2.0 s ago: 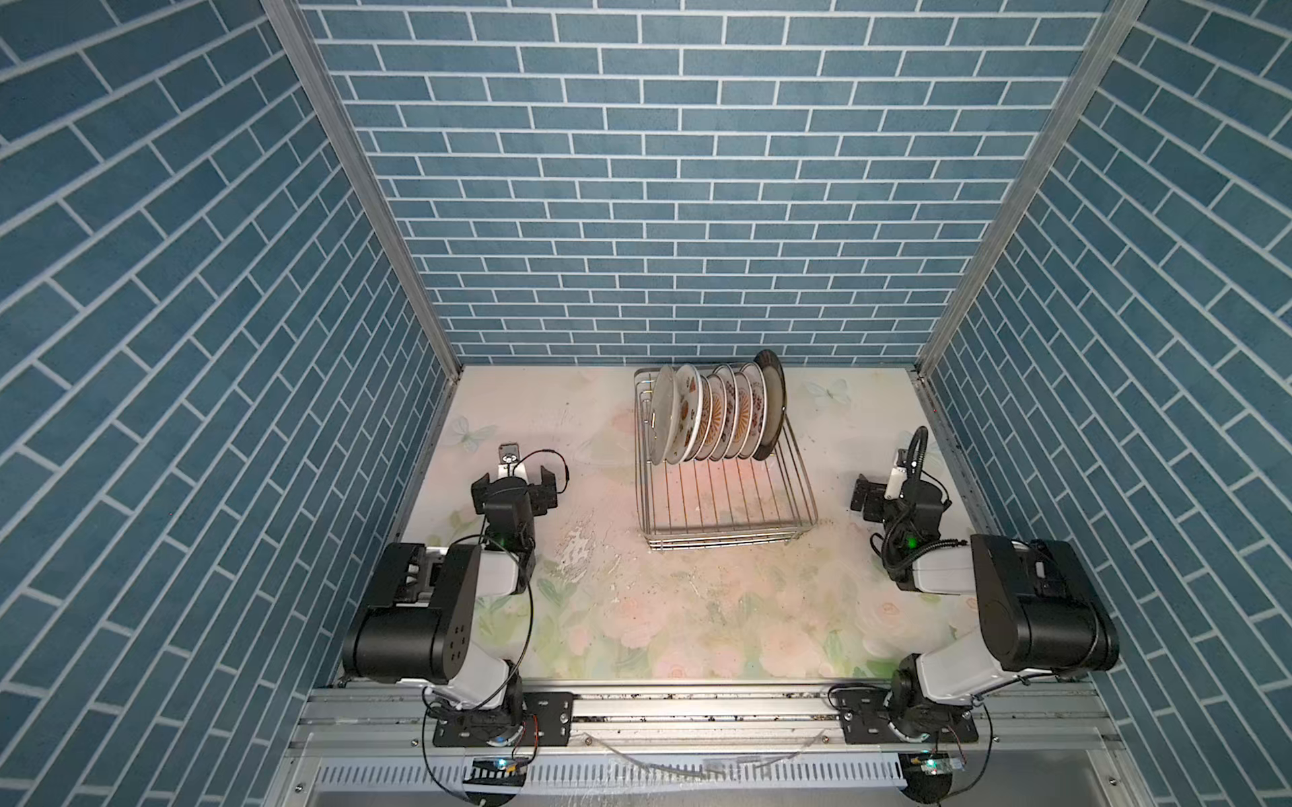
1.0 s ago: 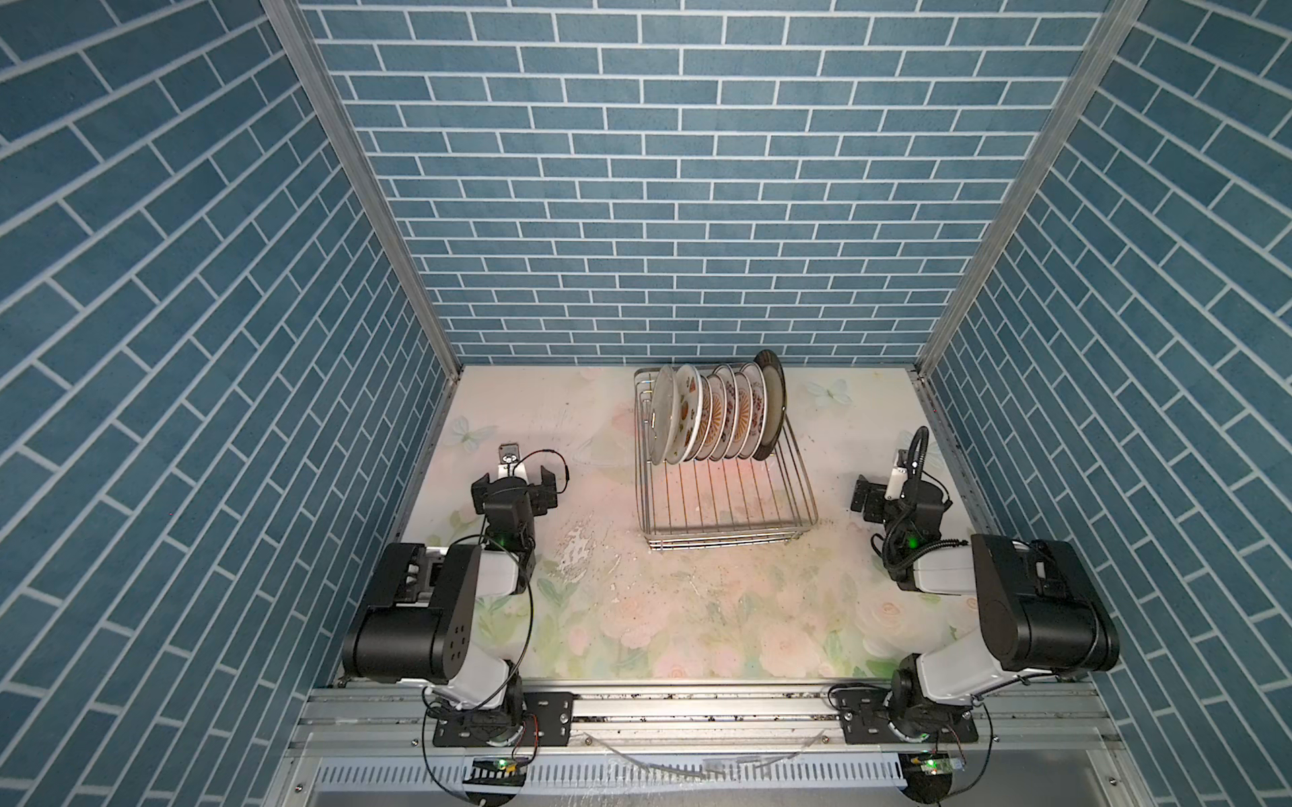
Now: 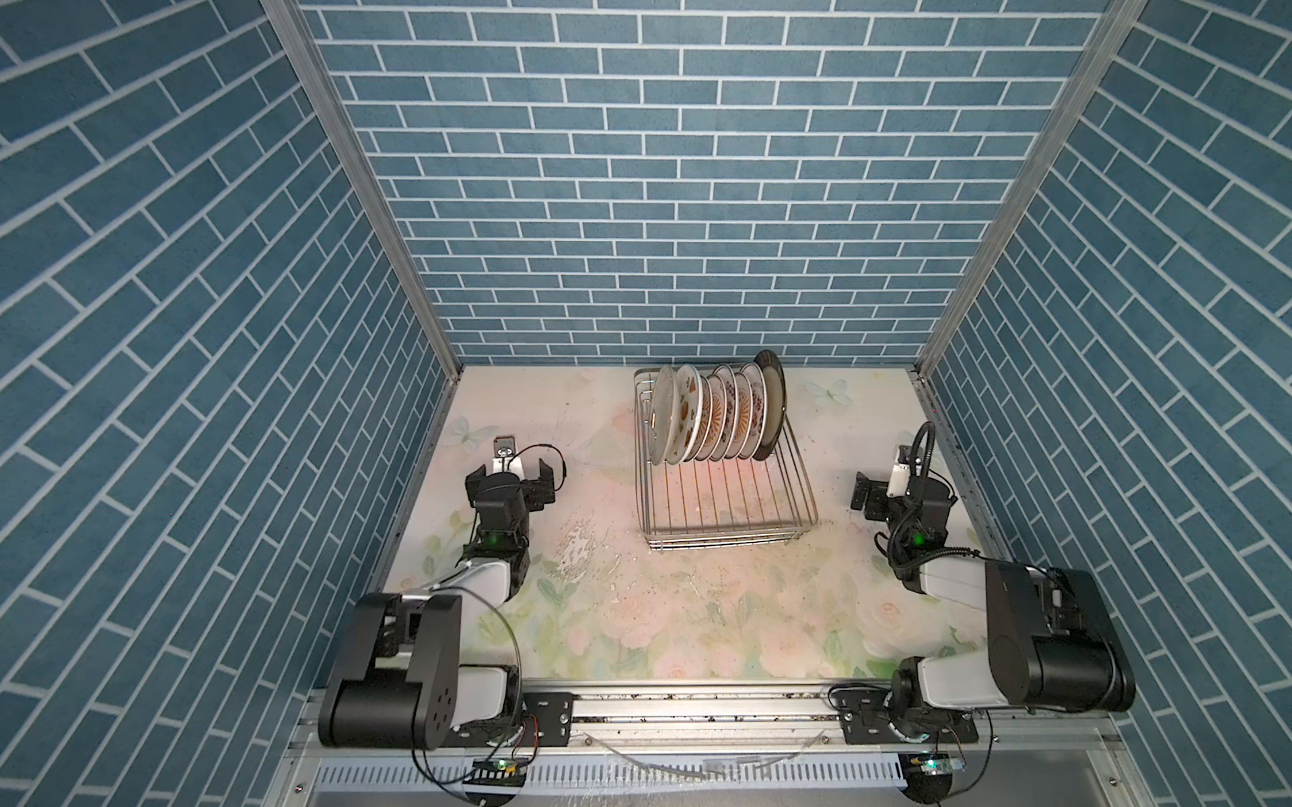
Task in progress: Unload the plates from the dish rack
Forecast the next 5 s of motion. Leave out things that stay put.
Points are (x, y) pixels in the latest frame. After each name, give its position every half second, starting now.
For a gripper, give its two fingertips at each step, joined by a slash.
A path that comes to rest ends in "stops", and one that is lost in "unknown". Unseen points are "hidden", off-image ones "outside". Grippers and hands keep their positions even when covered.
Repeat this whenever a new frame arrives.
robot's left gripper: (488, 467)/(541, 462) (528, 438)/(569, 429) (548, 469)/(571, 467) (618, 486)/(647, 499) (638, 496)/(677, 509) (647, 494)/(686, 502) stops
robot's right gripper: (859, 476)/(910, 481) (877, 444)/(925, 456) (838, 458)/(860, 467) (802, 453)/(842, 454) (791, 444)/(832, 447) (789, 412)/(829, 414) (775, 396)/(804, 396) (776, 386)/(794, 386) (775, 386)/(785, 386) stops

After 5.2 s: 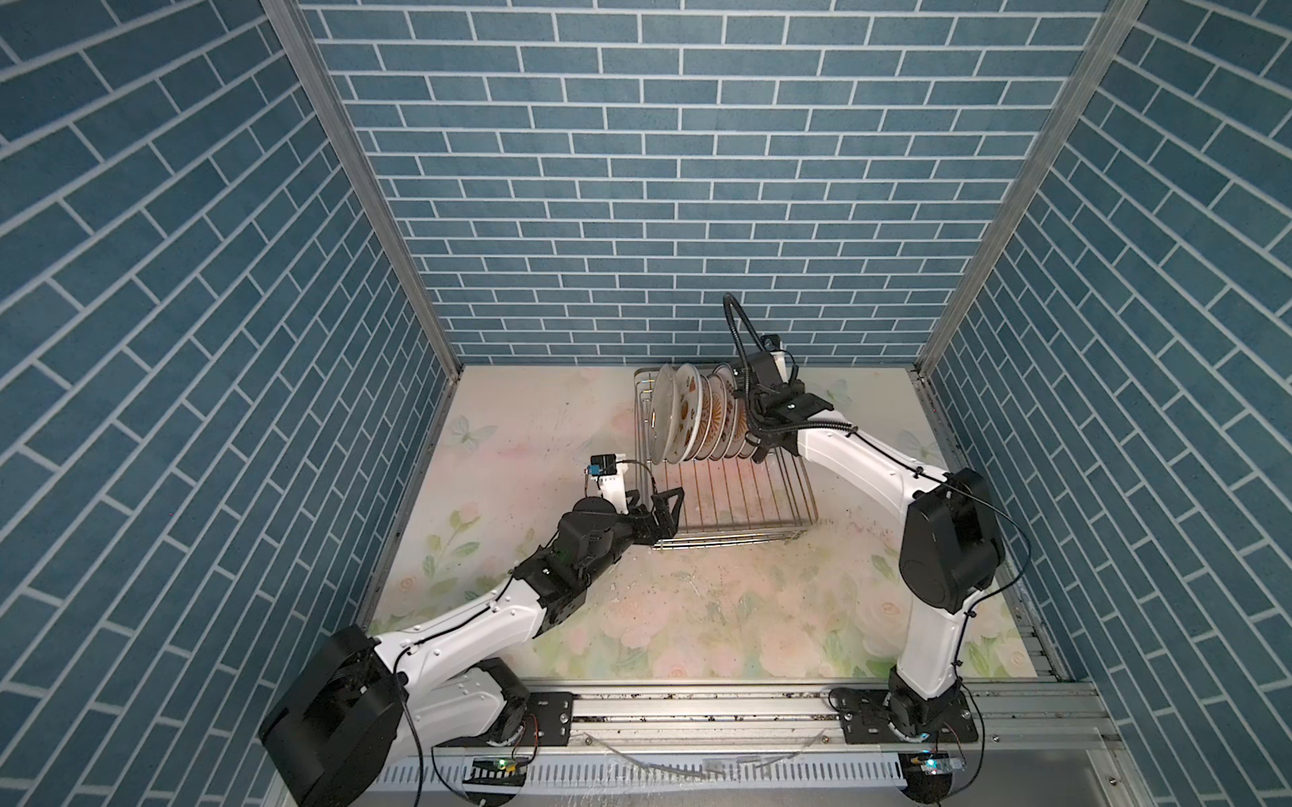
cream plate with dark striped rim: (769, 403) (780, 405) (785, 402) (808, 398) (830, 418) (795, 454) (767, 470) (753, 481) (736, 491) stops
robot's left gripper: (641, 493)/(683, 492) (641, 495)/(683, 493) (640, 491)/(682, 489) (639, 490)/(681, 489) (654, 486)/(693, 487) (658, 480)/(695, 482) (656, 496)/(692, 493) (667, 501)/(701, 497) (683, 497)/(700, 494) stops
robot's right gripper: (780, 388)/(786, 388) (795, 395)/(800, 395) (795, 386)/(801, 386) (808, 381)/(814, 380) (860, 398)/(866, 398) (834, 445)/(838, 446) (810, 475)/(811, 477) (800, 475)/(801, 476) (774, 483)/(775, 485) stops

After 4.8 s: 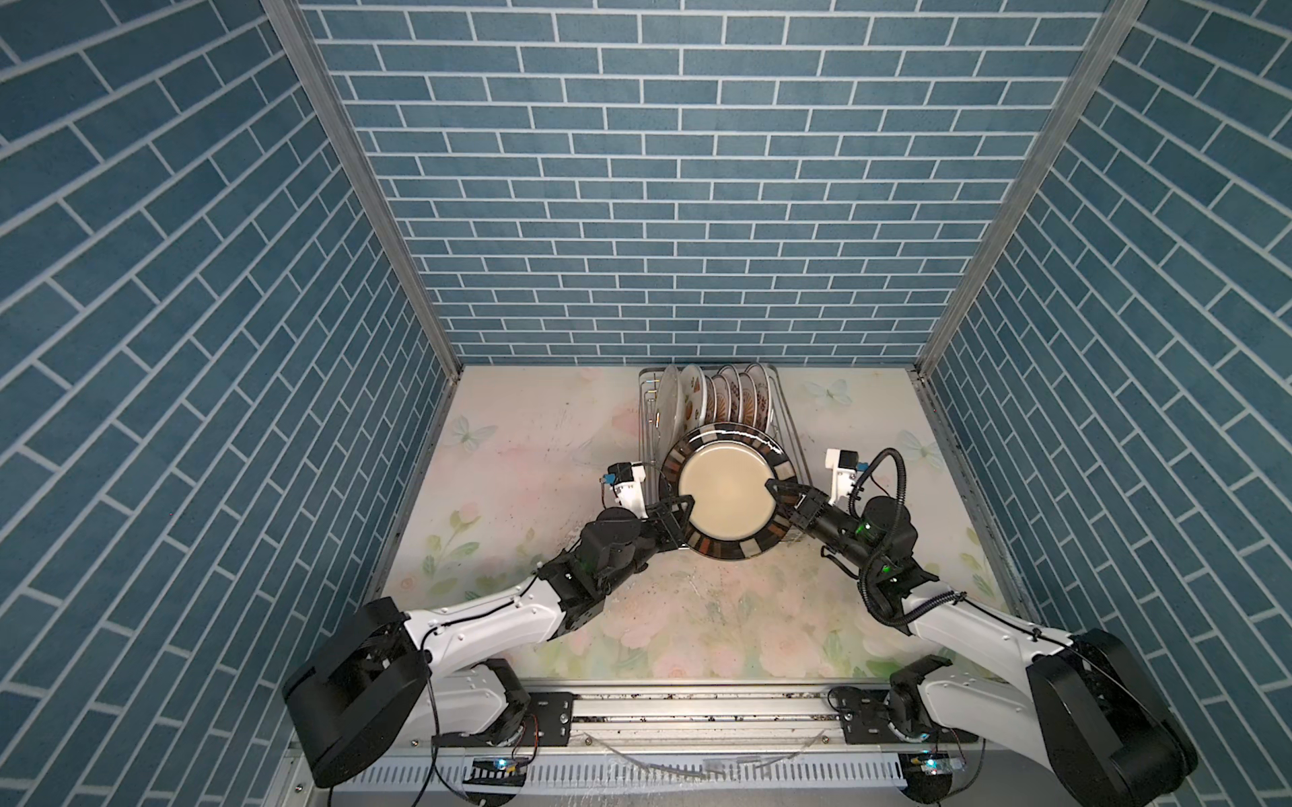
cream plate with dark striped rim: (729, 492) (729, 488) (727, 491) (719, 496) (706, 496) (678, 483) (645, 467) (607, 462) (565, 462) (551, 467) (545, 468)
robot's left gripper: (685, 502)/(694, 500) (689, 494)/(692, 493) (688, 501)/(691, 500) (679, 500)/(681, 499) (664, 501)/(667, 500) (648, 493)/(649, 491) (611, 482)/(612, 480) (566, 476)/(566, 473) (532, 480)/(533, 477) (521, 490)/(522, 486) (518, 490)/(519, 486)
robot's right gripper: (767, 482)/(769, 484) (768, 477)/(769, 479) (761, 474)/(766, 480) (757, 473)/(764, 482) (756, 472)/(764, 481) (753, 468)/(761, 476) (744, 470)/(763, 475) (715, 486)/(743, 478) (681, 498)/(714, 481) (645, 507)/(682, 480) (623, 509)/(660, 481)

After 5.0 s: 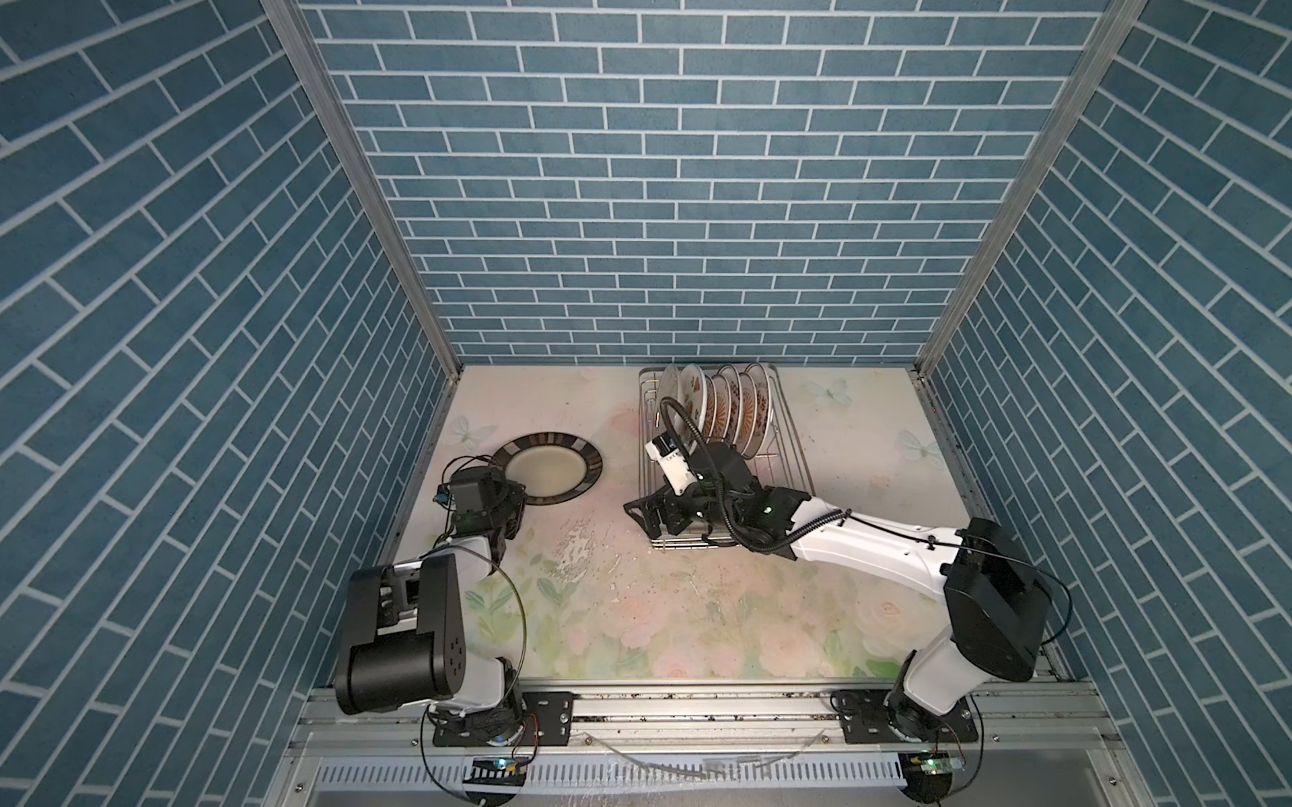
robot's left gripper: (518, 490)/(519, 486) (513, 489)/(514, 485) (511, 480)/(512, 475) (508, 482)/(510, 468) (499, 484)/(508, 443) (488, 506)/(499, 463) (481, 501)/(494, 457) (542, 482)/(566, 451) (612, 468)/(643, 456) (625, 483)/(654, 477) (624, 486)/(652, 483)
robot's right gripper: (626, 509)/(663, 481) (610, 511)/(645, 481) (603, 512)/(638, 483) (598, 499)/(634, 472) (607, 504)/(643, 475) (621, 504)/(656, 475) (641, 498)/(680, 471) (696, 480)/(740, 465) (748, 466)/(799, 456) (721, 432)/(774, 423) (689, 415)/(742, 404)

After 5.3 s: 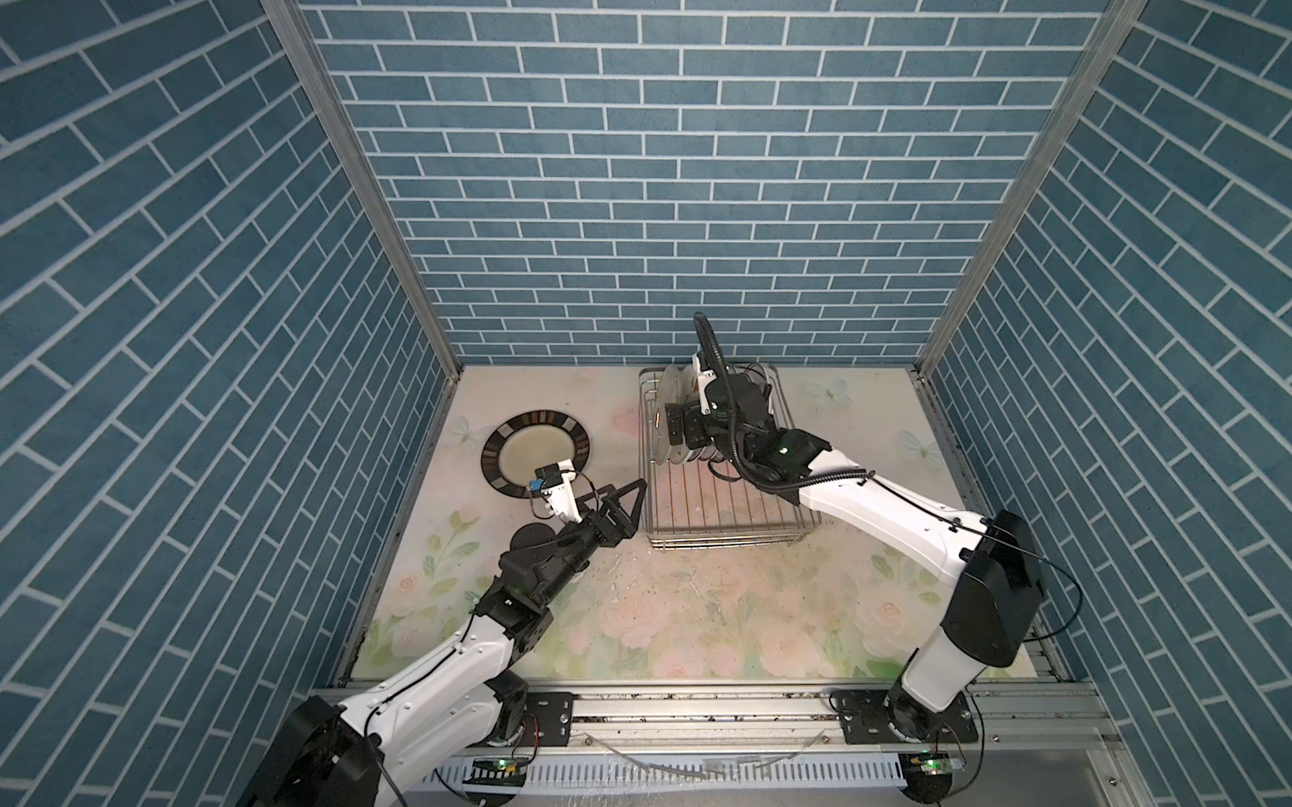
robot's left gripper: (615, 487)/(645, 483) (610, 490)/(640, 485) (620, 493)/(649, 487) (620, 493)/(649, 484) (616, 489)/(644, 481) (611, 491)/(640, 480) (607, 493)/(636, 481) (588, 498)/(618, 483) (584, 505)/(617, 490) (589, 508)/(623, 493) (594, 498)/(626, 489)
robot's right gripper: (666, 407)/(718, 394) (650, 392)/(694, 379) (652, 386)/(685, 377) (655, 388)/(679, 382) (662, 388)/(681, 384) (665, 387)/(681, 384) (676, 384)/(682, 384) (673, 383)/(679, 382) (665, 382)/(670, 381) (670, 374)/(676, 372) (684, 372)/(690, 370)

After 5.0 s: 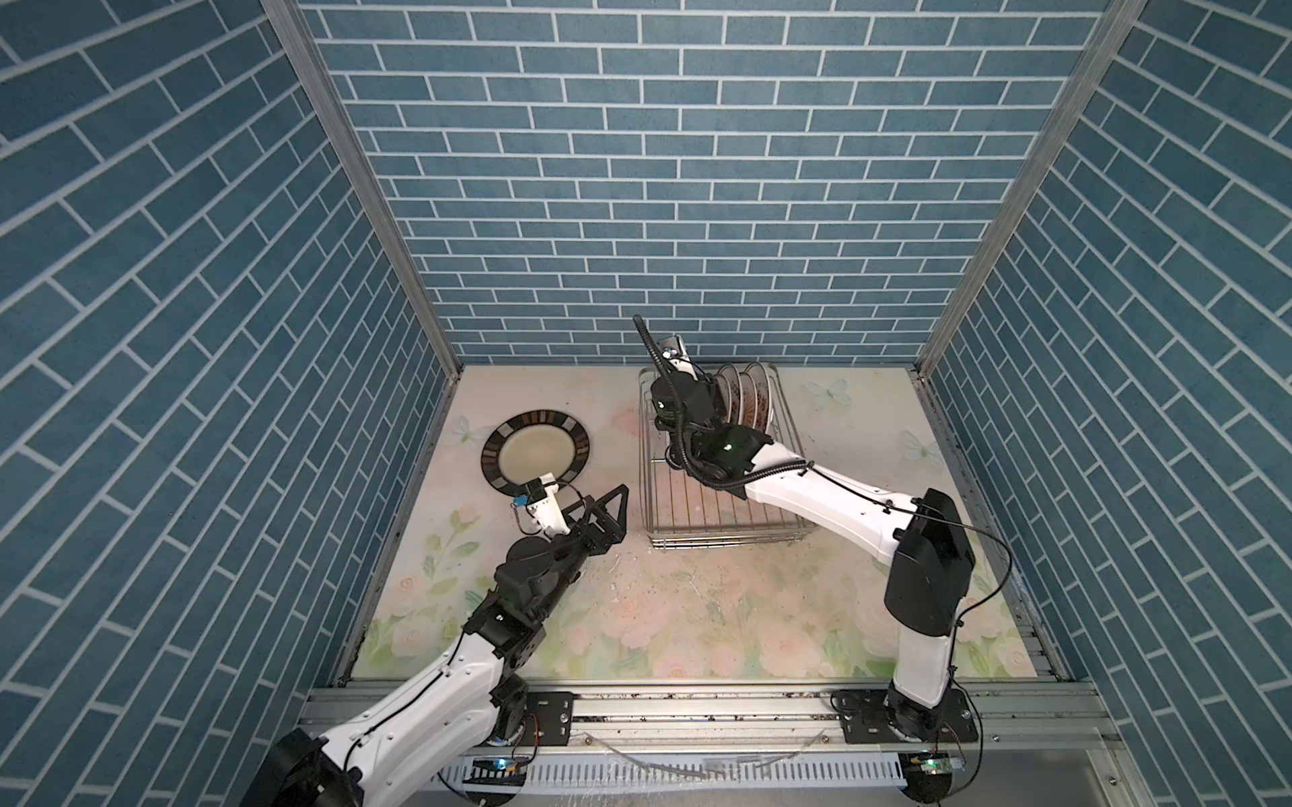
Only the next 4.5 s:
plain cream plate: (670, 397) (698, 420) (730, 477) (738, 491) (739, 493) (741, 494) (743, 492) (737, 496) (737, 494) (729, 504)
robot's left gripper: (594, 498)/(626, 489) (601, 495)/(632, 494) (639, 499)/(668, 508) (661, 499)/(692, 515) (681, 505)/(702, 517) (691, 507)/(699, 509) (696, 505)/(700, 505) (695, 507)/(701, 508) stops
robot's right gripper: (684, 372)/(690, 370) (719, 390)/(725, 389) (774, 455)/(778, 455) (787, 462)/(789, 463) (783, 468)/(784, 468) (785, 470)/(786, 470) (787, 471)/(788, 470) (779, 475)/(781, 474) (779, 473)/(781, 472) (761, 485)/(771, 481)

